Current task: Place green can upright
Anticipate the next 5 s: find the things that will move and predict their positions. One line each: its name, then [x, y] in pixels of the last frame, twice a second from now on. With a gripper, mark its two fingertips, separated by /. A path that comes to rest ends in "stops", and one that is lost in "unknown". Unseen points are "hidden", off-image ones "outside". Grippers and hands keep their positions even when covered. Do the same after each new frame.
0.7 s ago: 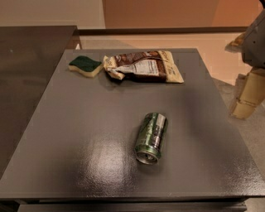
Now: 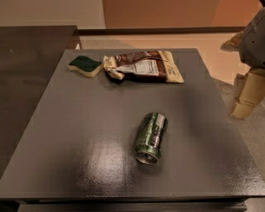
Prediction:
green soda can: [152, 138] [152, 138] [152, 138] [152, 138] [152, 138] [152, 138] [152, 138] [150, 137] [148, 130] [145, 111] [144, 100]
robot gripper: [222, 47]/[235, 120] [194, 49]/[221, 123] [168, 62]/[214, 132] [146, 81]/[209, 143] [128, 103]/[198, 152] [122, 120]/[189, 158] [117, 137]/[181, 164] [126, 141]/[163, 159] [125, 133]/[157, 152] [122, 111]/[148, 132] [122, 94]/[141, 118]

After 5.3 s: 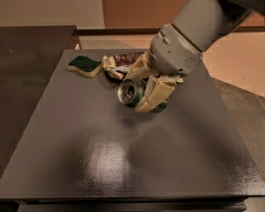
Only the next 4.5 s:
green soda can: [143, 96] [141, 98] [138, 100] [136, 102] [136, 103] [138, 108] [141, 113] [145, 117] [146, 120] [146, 121]
robot gripper: [123, 85]/[136, 110] [124, 84]/[133, 109] [125, 83]/[129, 109] [126, 82]/[127, 108] [128, 82]/[128, 110] [133, 85]/[131, 114] [137, 90]/[135, 118] [141, 94]/[138, 122] [143, 97]/[140, 125] [143, 99]/[140, 126]

